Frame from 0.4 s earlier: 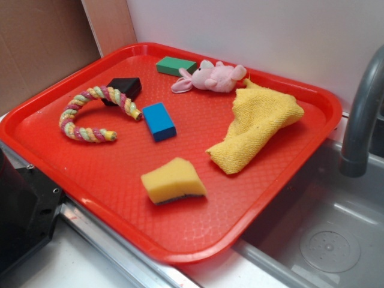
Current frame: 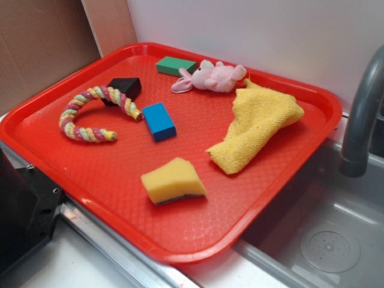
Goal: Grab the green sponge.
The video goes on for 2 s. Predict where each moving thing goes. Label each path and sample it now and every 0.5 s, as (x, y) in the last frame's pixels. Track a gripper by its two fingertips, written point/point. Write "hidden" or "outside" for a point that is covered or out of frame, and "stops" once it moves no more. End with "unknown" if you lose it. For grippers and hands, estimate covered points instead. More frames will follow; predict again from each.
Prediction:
yellow sponge with dark green pad: (173, 181) (173, 181) (173, 181) (164, 171) (114, 117)
robot's right gripper: outside (67, 100)/(90, 129) (144, 138)/(162, 175) (174, 179)/(187, 216) (134, 146)/(145, 167)

